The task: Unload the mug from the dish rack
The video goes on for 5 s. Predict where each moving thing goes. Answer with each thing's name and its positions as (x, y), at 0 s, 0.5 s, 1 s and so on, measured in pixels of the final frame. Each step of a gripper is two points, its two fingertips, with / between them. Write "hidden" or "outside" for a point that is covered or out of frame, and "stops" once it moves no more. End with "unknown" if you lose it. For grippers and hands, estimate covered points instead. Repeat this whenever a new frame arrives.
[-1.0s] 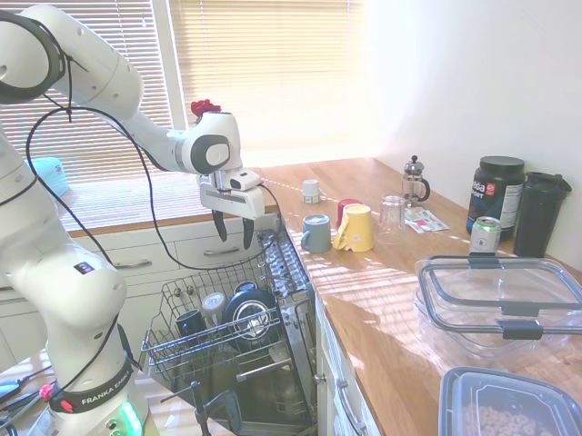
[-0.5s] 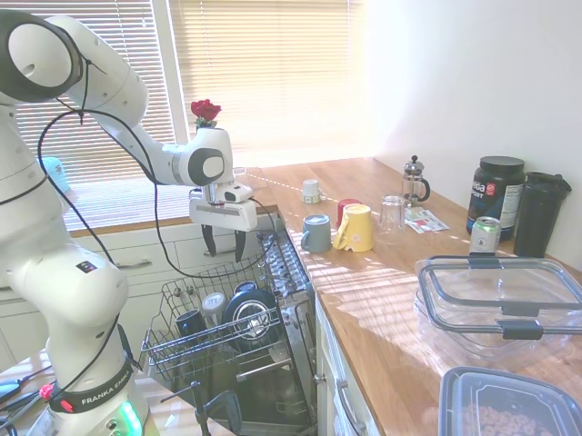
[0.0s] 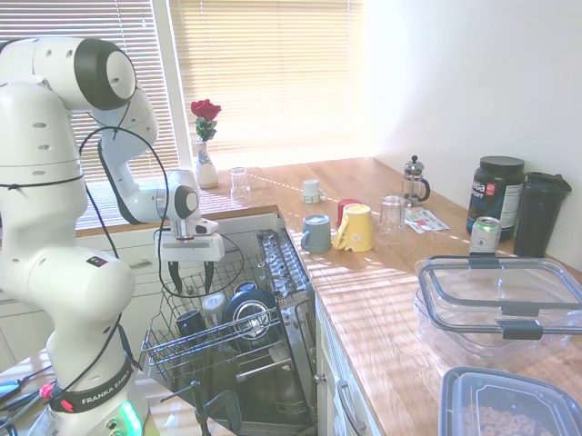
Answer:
dark navy mug: (192, 325) (192, 325) (192, 325) (192, 325) (192, 325) (192, 325) (193, 324) (185, 303) (191, 272) (231, 219) (269, 204)
gripper: (208, 291)/(182, 291) (190, 319)/(163, 320) (193, 328)/(166, 332) (200, 340)/(174, 346) (201, 339)/(180, 344) (199, 340)/(187, 343) (195, 338)/(193, 339) (187, 306)/(185, 306) (193, 272)/(192, 272) (229, 216)/(228, 216) (263, 206)/(262, 205)

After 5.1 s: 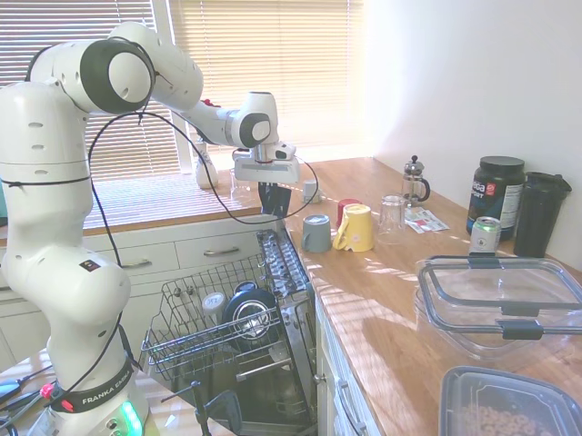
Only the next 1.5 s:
dark navy mug: (276, 202) (295, 213) (304, 216) (303, 215)
gripper: (270, 208)/(269, 208) (292, 221)/(291, 221) (301, 227)/(300, 227) (301, 225)/(300, 225)

